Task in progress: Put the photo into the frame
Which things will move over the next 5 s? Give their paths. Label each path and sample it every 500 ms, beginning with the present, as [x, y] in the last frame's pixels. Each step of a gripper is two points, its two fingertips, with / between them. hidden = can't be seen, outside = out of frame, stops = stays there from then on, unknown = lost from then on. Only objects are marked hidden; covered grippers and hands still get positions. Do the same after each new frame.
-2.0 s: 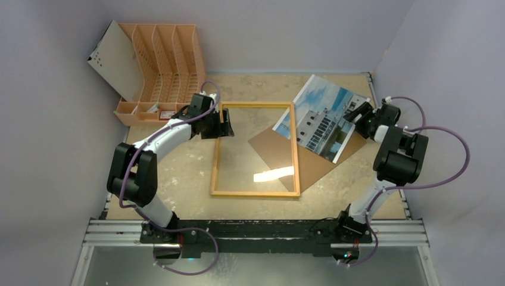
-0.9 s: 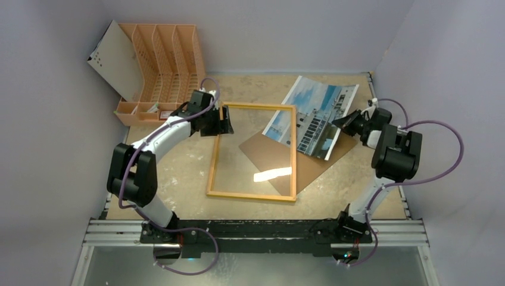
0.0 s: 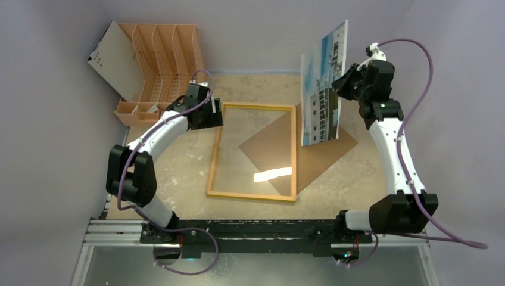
building photo: [323, 88] [303, 99] [295, 117] [302, 124] [304, 126] [281, 144] [269, 156] [273, 154] [273, 154] [271, 154] [265, 154]
wooden picture frame: [254, 151] [254, 151] [256, 151] [267, 153] [273, 155] [273, 155] [273, 155] [273, 155] [273, 155] [271, 155] [265, 154]
robot's left gripper: [204, 126]/[222, 124] [205, 138]/[214, 136] [213, 145]/[215, 144] [225, 149]/[226, 149] [229, 153]/[231, 152] [227, 152]/[230, 151] [220, 145]/[225, 143] [222, 144]/[228, 141] [222, 146]/[231, 143] stops
robot's right gripper: [334, 83]/[334, 83] [313, 91]/[313, 91] [308, 105]/[308, 105] [314, 112]/[314, 112] [303, 107]/[303, 107] [259, 127]/[260, 127] [240, 129]/[244, 129] [241, 133]/[249, 134] [294, 119]/[308, 125] [300, 143]/[317, 150] [289, 146]/[304, 150]

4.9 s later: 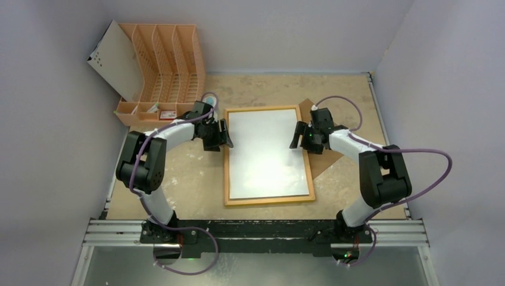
building photo: [267, 154] [256, 151] [256, 151] [255, 151] [255, 151] [254, 152] stops
wooden picture frame: [267, 154] [256, 152] [256, 152] [255, 152] [255, 152] [254, 152] stops
brown backing board: [298, 145] [298, 145] [298, 145] [298, 145] [298, 145] [298, 146] [302, 157] [308, 167] stops
robot's left gripper: [220, 149]/[232, 145] [208, 143]/[222, 140] [206, 136]/[219, 134] [206, 148]/[217, 146] [213, 148]/[218, 147] [213, 148]/[217, 147] [210, 149]/[214, 148] [210, 146]/[215, 145] [210, 137]/[223, 136] [204, 146]/[220, 144] [205, 147]/[220, 144]
robot's right gripper: [290, 147]/[306, 151] [286, 144]/[301, 148] [305, 133]/[314, 137] [293, 96]/[297, 98] [290, 101]/[294, 104] [290, 99]/[294, 102] [302, 110]/[307, 113] [332, 124]/[338, 130] [317, 149]/[328, 156] [289, 164]/[300, 167] [288, 162]/[291, 162]

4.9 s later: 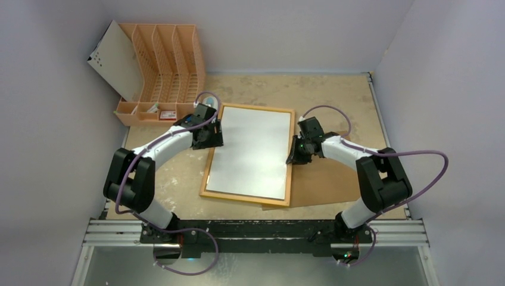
building photo: [250, 152] [259, 144] [279, 125] [273, 121] stops
wooden picture frame: [250, 153] [259, 145] [279, 126] [273, 122] stops
robot's left gripper: [204, 147]/[220, 144] [207, 146]/[222, 144] [209, 146]/[225, 143] [214, 157]/[228, 153] [229, 168]/[244, 164] [247, 180]/[262, 177] [255, 180]/[269, 177] [264, 184]/[277, 181] [267, 191]/[280, 190] [281, 199]/[293, 200] [295, 171]/[310, 177]
robot's right gripper: [288, 162]/[291, 163] [294, 157]/[297, 158] [303, 145]/[305, 147] [294, 134]/[303, 142] [324, 129]/[338, 142] [352, 147]/[365, 164] [358, 154]/[372, 170] [347, 144]/[361, 158] [346, 140]/[359, 153] [344, 135]/[356, 149] [349, 150]/[361, 168]

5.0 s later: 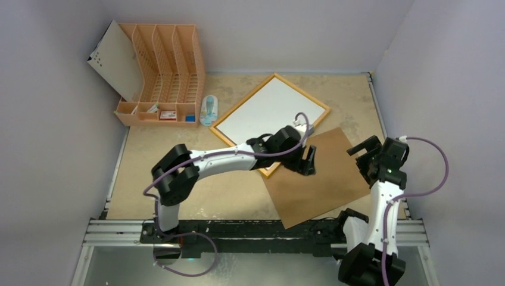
building photo: [271, 124] [271, 124] [270, 124] [269, 122] [267, 122] [267, 121] [267, 121] [266, 121] [263, 119] [256, 124] [251, 124]
wooden picture frame: [271, 125] [271, 125] [270, 124] [269, 123] [267, 122] [267, 121] [267, 121] [266, 121] [263, 120] [256, 125] [251, 124]
robot's left gripper: [300, 166]/[315, 173] [314, 147]/[327, 156] [314, 134]/[328, 144] [314, 130]/[329, 141] [316, 131]/[331, 142] [316, 131]/[331, 142] [315, 131]/[330, 141] [315, 131]/[330, 141] [313, 131]/[324, 138] [308, 133]/[318, 139] [303, 129]/[316, 135]
robot's right gripper: [349, 151]/[360, 170] [346, 168]/[353, 190] [341, 174]/[347, 195] [341, 176]/[346, 198] [342, 176]/[347, 198] [338, 157]/[344, 177] [353, 160]/[362, 180] [352, 171]/[358, 193] [353, 163]/[360, 183] [358, 155]/[367, 173] [356, 144]/[367, 160]

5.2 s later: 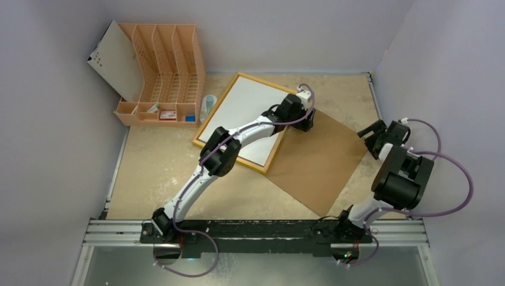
brown backing board: [316, 161] [326, 163] [332, 166] [331, 170] [331, 170] [331, 170] [331, 170] [331, 170] [329, 170] [325, 168] [323, 167]
robot's left gripper: [302, 123]/[314, 129] [299, 125]/[310, 131] [301, 138]/[312, 145] [290, 150]/[305, 156] [291, 158]/[307, 162] [291, 159]/[307, 162] [291, 159]/[308, 161] [295, 162]/[309, 163] [293, 164]/[305, 167] [294, 162]/[307, 166] [282, 163]/[298, 165]
robot's right gripper: [357, 133]/[367, 147] [357, 122]/[368, 135] [362, 119]/[377, 133] [360, 148]/[375, 164] [358, 158]/[371, 175] [360, 163]/[372, 181] [360, 164]/[372, 182] [358, 163]/[370, 181] [356, 158]/[368, 176] [349, 153]/[360, 170] [357, 147]/[372, 163]

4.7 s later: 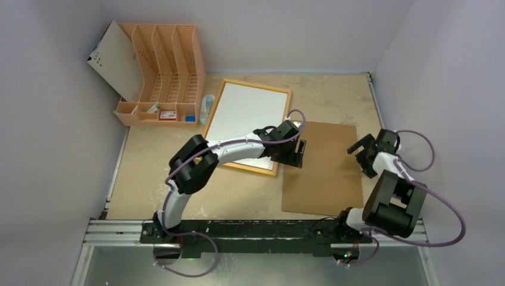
robot's left gripper: [286, 162]/[302, 166] [282, 164]/[299, 166] [286, 162]/[304, 162] [285, 159]/[301, 161] [285, 157]/[300, 161] [286, 156]/[301, 160] [299, 144]/[314, 147] [281, 142]/[297, 145] [270, 143]/[286, 145] [268, 141]/[284, 142] [268, 140]/[282, 140]
robot's right gripper: [350, 153]/[362, 169] [355, 149]/[372, 163] [344, 141]/[359, 152] [342, 139]/[356, 149] [343, 137]/[356, 148] [345, 135]/[358, 147] [336, 138]/[346, 150] [338, 139]/[350, 151] [344, 144]/[358, 158] [337, 139]/[349, 151] [330, 138]/[340, 149]

